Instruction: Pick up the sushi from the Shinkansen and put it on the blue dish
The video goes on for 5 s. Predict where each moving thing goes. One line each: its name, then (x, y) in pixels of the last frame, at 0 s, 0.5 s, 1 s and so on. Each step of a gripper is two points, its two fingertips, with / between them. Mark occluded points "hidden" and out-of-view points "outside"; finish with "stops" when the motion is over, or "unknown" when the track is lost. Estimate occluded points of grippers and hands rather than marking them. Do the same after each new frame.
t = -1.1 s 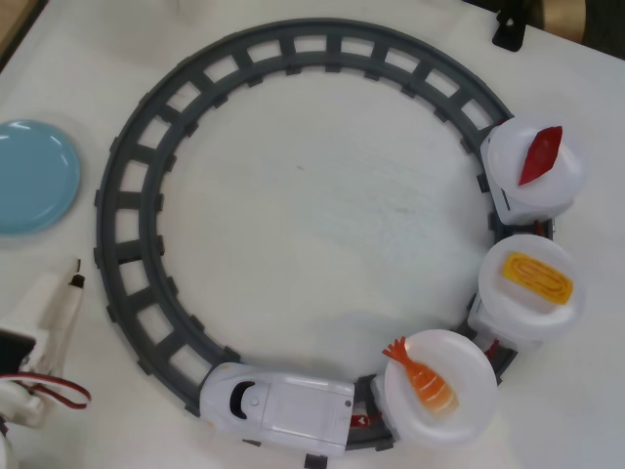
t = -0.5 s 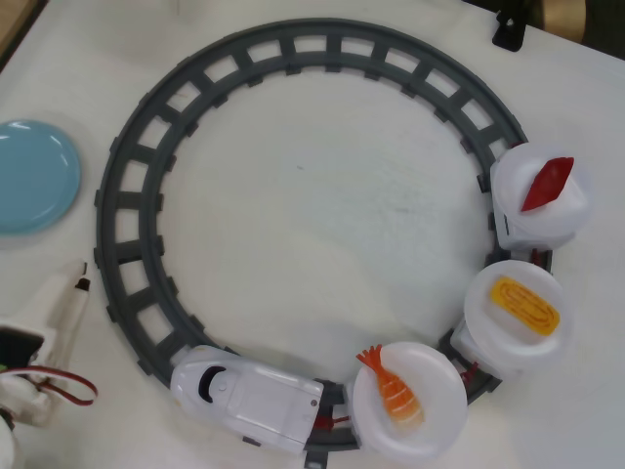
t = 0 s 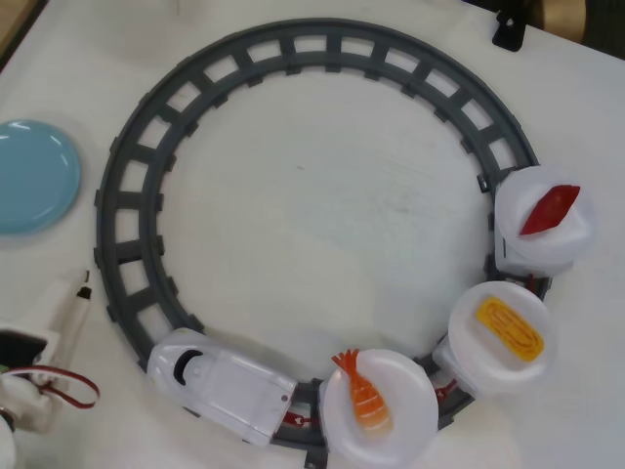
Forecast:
orange shrimp sushi: (365, 397) (335, 399) (307, 396) (281, 387) (255, 378) (230, 367) (210, 351) (189, 334) (166, 314) (150, 292) (139, 267)
white toy Shinkansen locomotive: (223, 386) (199, 370) (178, 352) (162, 331) (146, 311) (133, 289) (127, 264) (122, 238) (119, 210) (119, 187) (123, 167)
yellow egg sushi: (510, 329) (491, 350) (470, 368) (444, 381) (417, 393) (391, 403) (361, 407) (331, 410) (300, 407) (271, 401) (241, 390)
red tuna sushi: (551, 210) (549, 234) (544, 260) (533, 284) (522, 307) (510, 330) (491, 350) (472, 370) (447, 385) (420, 397) (391, 407)
train car with white plate: (379, 408) (350, 412) (319, 412) (291, 405) (264, 398) (236, 390) (211, 376) (187, 361) (165, 341) (148, 320) (133, 297)
train car with white plate: (501, 339) (481, 359) (461, 375) (435, 386) (409, 398) (383, 407) (354, 409) (325, 411) (294, 409) (266, 403) (238, 392)
train car with white plate: (544, 219) (543, 244) (537, 269) (526, 291) (515, 313) (502, 335) (484, 354) (464, 372) (440, 387) (415, 398) (387, 406)
white robot gripper: (87, 271)/(87, 289) (74, 268)/(76, 288) (90, 191)/(99, 238) (133, 247)/(144, 288) (176, 304)/(189, 337) (207, 348)/(221, 375) (189, 337)/(206, 370) (168, 326)/(188, 362) (144, 308)/(166, 342) (132, 285)/(153, 318) (123, 263)/(140, 290)

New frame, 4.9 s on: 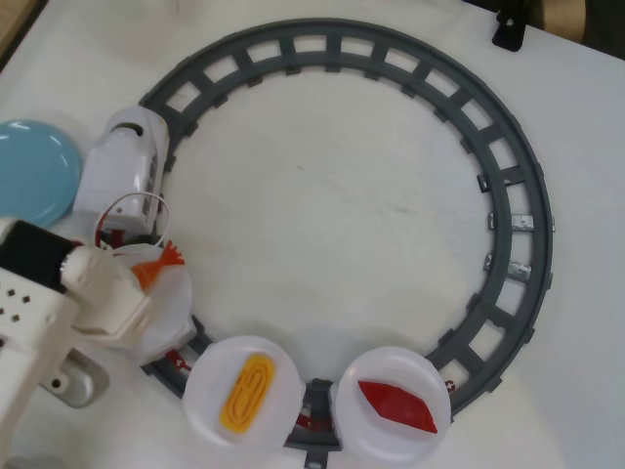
orange shrimp sushi: (140, 274) (137, 238) (134, 232) hidden hidden hidden hidden (14, 176) stops
white toy Shinkansen locomotive: (122, 171) (129, 149) (142, 130) (156, 112) (169, 95) (186, 79) (205, 66) (225, 54) (246, 44) (268, 36) (292, 32)
yellow egg sushi: (247, 393) (219, 379) (195, 363) (175, 342) (156, 321) (139, 299) (128, 274) (117, 249) (112, 222) (111, 196) (113, 172)
red tuna sushi: (397, 405) (367, 412) (337, 415) (307, 410) (276, 405) (247, 396) (221, 383) (194, 369) (172, 350) (152, 328) (136, 305)
train car with white plate: (136, 302) (123, 276) (116, 251) (115, 226) (115, 200) (117, 176) (124, 154) (132, 133) (146, 112) (160, 92) (176, 76)
train car with white plate: (243, 395) (217, 381) (193, 366) (174, 345) (155, 324) (139, 302) (129, 279) (118, 255) (113, 230) (112, 204) (114, 181)
train car with white plate: (393, 405) (362, 410) (333, 412) (303, 407) (274, 402) (246, 394) (221, 381) (195, 368) (174, 350) (155, 329) (140, 307)
white robot gripper: (123, 270)/(142, 298) (121, 234)/(134, 256) (117, 228)/(131, 249) outside outside outside outside (3, 170)/(19, 189) outside outside outside

